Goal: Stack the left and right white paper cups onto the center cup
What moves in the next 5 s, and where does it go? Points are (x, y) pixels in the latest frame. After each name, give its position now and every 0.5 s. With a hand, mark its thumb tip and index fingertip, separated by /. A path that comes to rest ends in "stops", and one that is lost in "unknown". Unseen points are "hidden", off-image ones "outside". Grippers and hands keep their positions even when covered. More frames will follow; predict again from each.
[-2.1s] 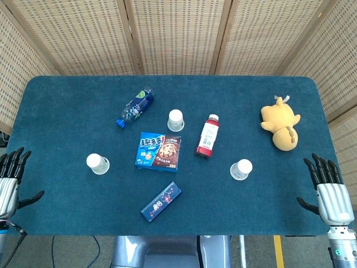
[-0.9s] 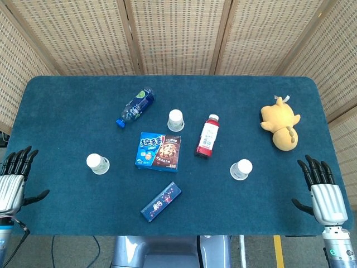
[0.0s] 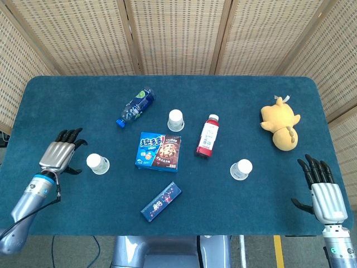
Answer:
white paper cup: (98, 164) (98, 164) (99, 165) (106, 157) (126, 132) (160, 118) (176, 116) (177, 116) (176, 119) stops
left robot hand: (81, 170)/(87, 145) (92, 174)/(99, 150) (94, 173)/(99, 155) (101, 166)/(105, 147) (120, 143)/(125, 123) (155, 127)/(161, 108) (171, 124)/(177, 107) (174, 123)/(181, 104) (176, 124)/(187, 95) (136, 133)/(143, 99) (67, 181)/(68, 144)
right robot hand: (291, 199)/(298, 160) (296, 196)/(304, 157) (298, 195)/(308, 156) (298, 195)/(308, 156) (299, 194)/(310, 156) (304, 194)/(315, 155) (307, 193)/(321, 155) (309, 193)/(324, 156) (311, 195)/(326, 157) (306, 196)/(318, 159) (300, 189)/(311, 151)

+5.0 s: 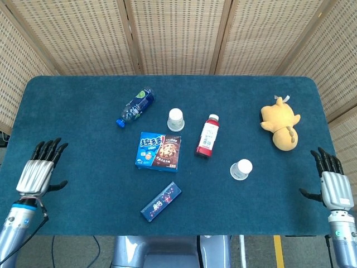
white paper cup: (241, 170) (241, 170) (241, 170) (241, 170) (241, 170) (241, 170) (239, 168) (232, 156) (215, 131) (192, 123) (179, 117)
left robot hand: (67, 181)/(68, 144) (57, 193)/(57, 155) (57, 192)/(56, 154) (58, 192)/(57, 154) (59, 193)/(58, 155) (59, 193)/(59, 155) (60, 194)/(59, 155) (59, 193)/(58, 154) (59, 191)/(57, 152) (58, 188)/(55, 150) (58, 186)/(56, 149)
right robot hand: (300, 189)/(311, 151) (272, 182)/(269, 150) (251, 182)/(246, 153) (242, 180)/(236, 154) (242, 180)/(238, 159) (241, 179)/(239, 160) (242, 176)/(240, 157) (236, 165)/(234, 147) (218, 140)/(215, 122) (196, 132)/(193, 114) (183, 125)/(180, 108)

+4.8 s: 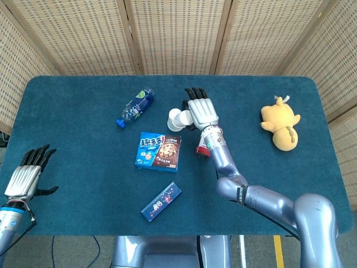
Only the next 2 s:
white paper cup: (182, 119) (175, 115) stops
right robot hand: (186, 127)/(184, 109) (179, 123)/(176, 106) (179, 123)/(173, 100) (183, 125)/(177, 94) (232, 153)/(227, 117)

